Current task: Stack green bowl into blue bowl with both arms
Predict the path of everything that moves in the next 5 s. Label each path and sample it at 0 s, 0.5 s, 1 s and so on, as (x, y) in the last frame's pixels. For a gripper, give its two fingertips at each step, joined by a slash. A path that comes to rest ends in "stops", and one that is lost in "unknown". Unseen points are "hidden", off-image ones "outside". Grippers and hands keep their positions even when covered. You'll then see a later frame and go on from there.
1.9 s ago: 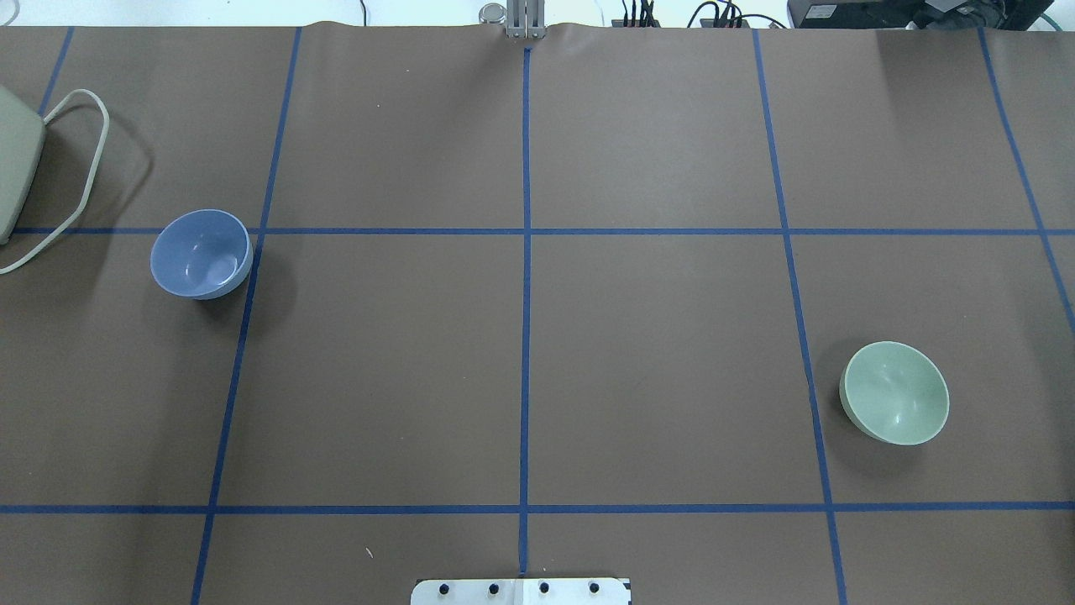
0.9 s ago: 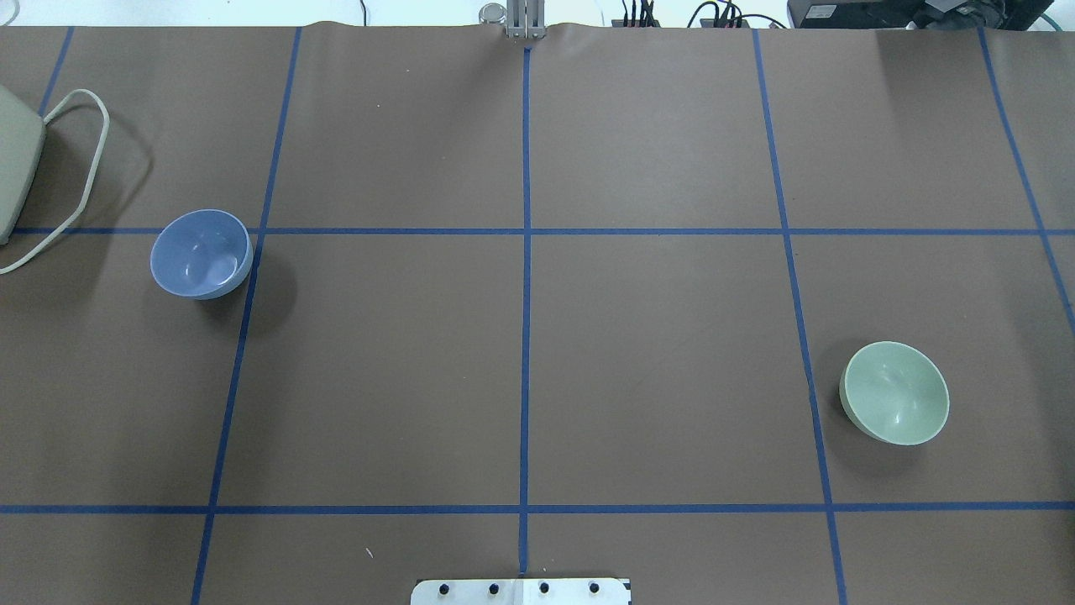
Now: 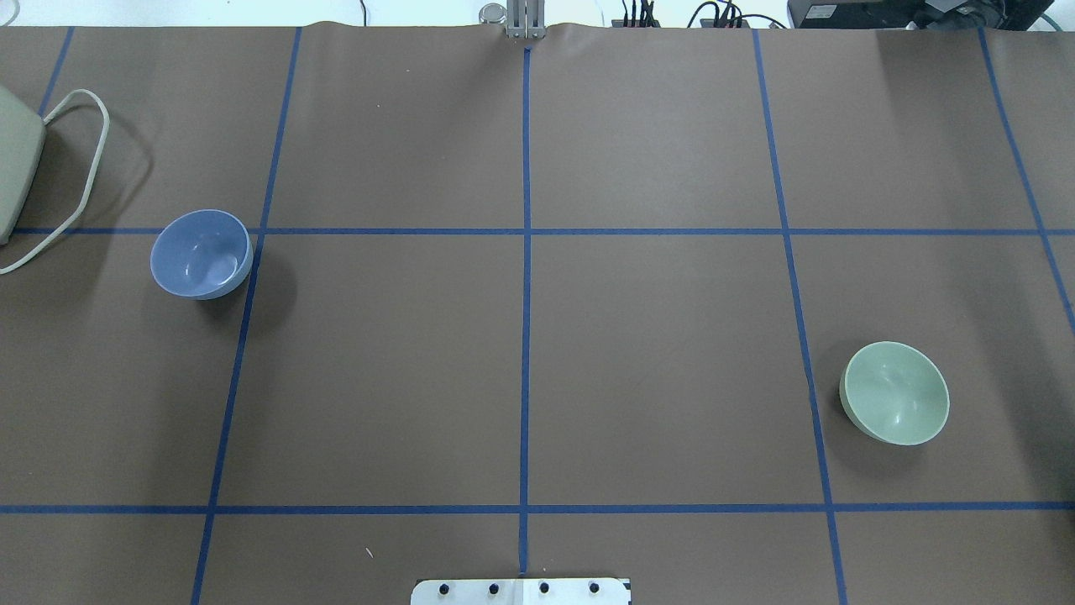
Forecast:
blue bowl: (202, 254) (202, 254) (202, 254) (202, 254) (213, 253) (266, 248) (320, 243) (388, 249) (509, 296) (532, 305) (535, 308)
robot's left gripper: outside outside/(24, 210) (61, 225)/(116, 235) (127, 231)/(179, 239) (157, 234)/(183, 238) (177, 235)/(181, 236) (204, 218)/(207, 218) (358, 251)/(361, 251) (467, 295)/(469, 295) (489, 301)/(491, 301) (487, 301)/(490, 301)
robot's right gripper: outside outside (1058, 216)/outside (1060, 216)/outside (1062, 217)/outside stops

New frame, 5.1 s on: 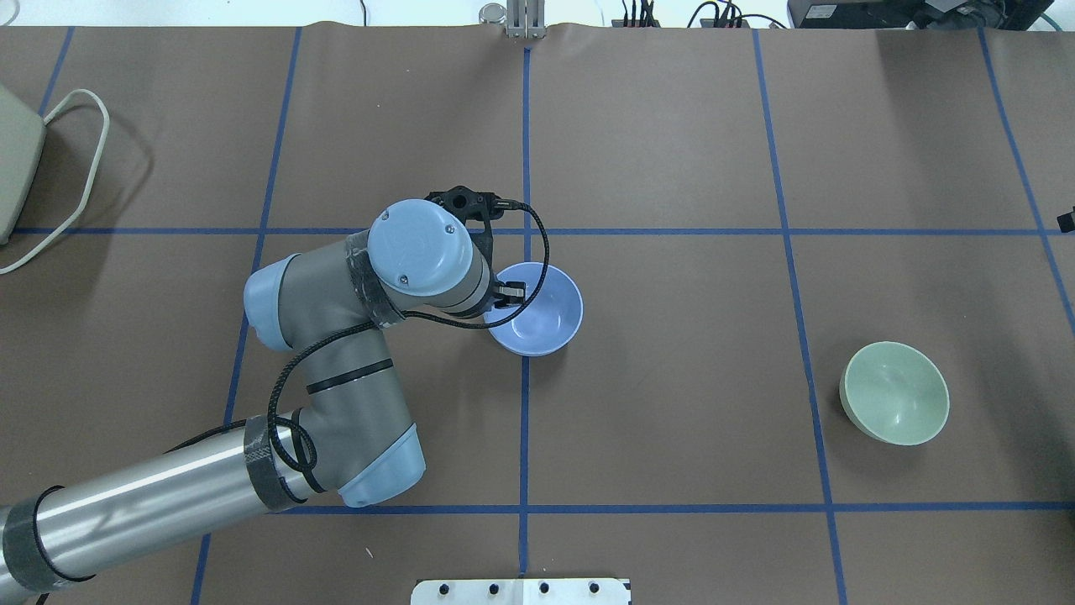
green bowl: (894, 393) (894, 393) (894, 393) (894, 393) (894, 393) (894, 393) (894, 393) (894, 393) (891, 381) (888, 369) (810, 308)
robot's left gripper: (487, 303)/(490, 303) (456, 283)/(509, 285) (301, 217)/(367, 230) (35, 133)/(101, 161) outside outside outside outside stops
robot's right gripper: (1070, 220)/outside (1064, 215)/outside (1023, 201)/outside (949, 234)/(1014, 237) (950, 304)/(1017, 302) (932, 335)/(995, 329) (906, 359)/(957, 352) (924, 377)/(955, 371) (933, 384)/(936, 383) (937, 367)/(940, 367) (868, 307)/(871, 307)

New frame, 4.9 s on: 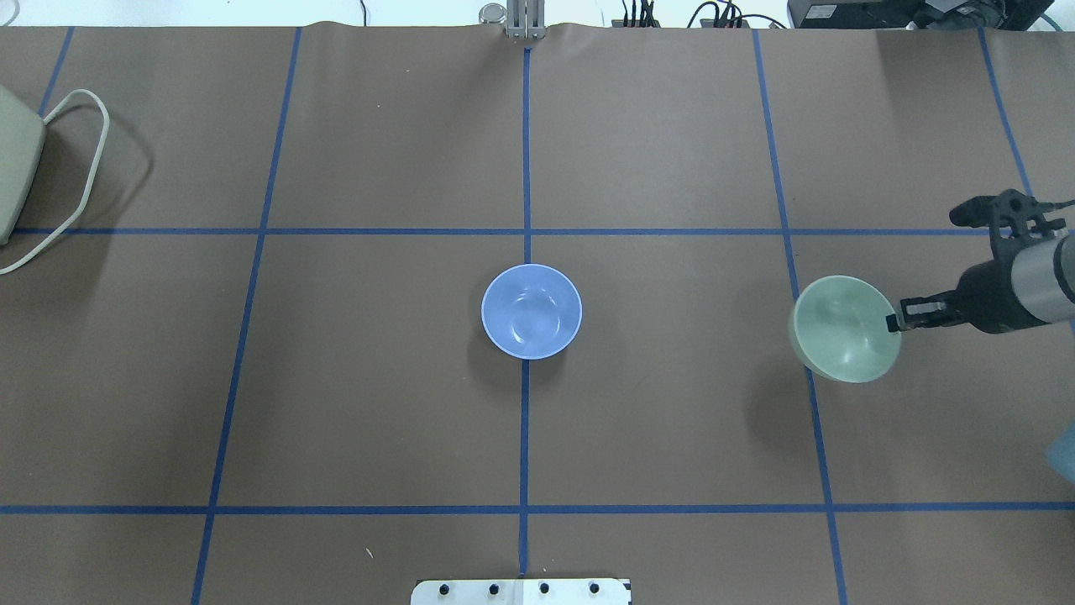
green bowl: (845, 329) (703, 260) (578, 269) (560, 286) (543, 303) (535, 311) stops
robot's right gripper: (897, 325)/(900, 325) (754, 258)/(757, 258) (625, 280)/(629, 281) (586, 309)/(589, 309) (587, 315)/(590, 316) (584, 320)/(587, 320) (581, 320)/(585, 320) (580, 318)/(583, 319) (573, 314)/(585, 316) (596, 241)/(652, 254) (758, 150)/(827, 153)

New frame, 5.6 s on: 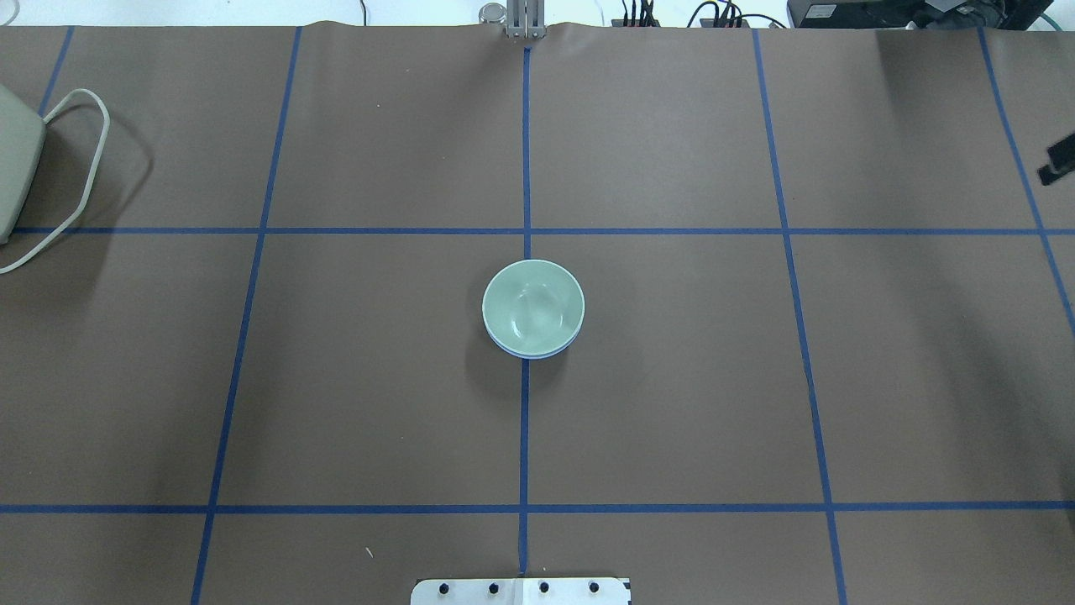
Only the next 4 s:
robot's right gripper: (1040, 172)/outside outside outside stops

